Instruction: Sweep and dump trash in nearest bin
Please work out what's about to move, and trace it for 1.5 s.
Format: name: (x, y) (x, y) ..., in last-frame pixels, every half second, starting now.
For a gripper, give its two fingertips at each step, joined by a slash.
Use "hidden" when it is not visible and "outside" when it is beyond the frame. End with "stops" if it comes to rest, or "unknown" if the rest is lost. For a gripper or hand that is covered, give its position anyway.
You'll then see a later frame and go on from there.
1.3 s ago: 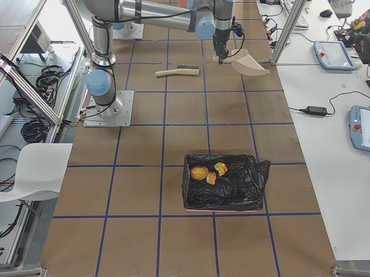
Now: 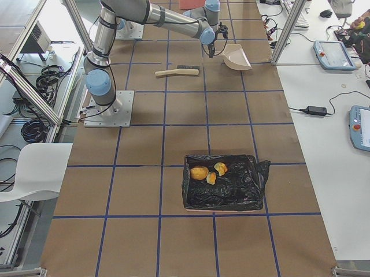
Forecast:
robot's right gripper: (210, 54)/(211, 57) (216, 48)/(217, 57) (210, 37)/(211, 47) (193, 35)/(194, 45)

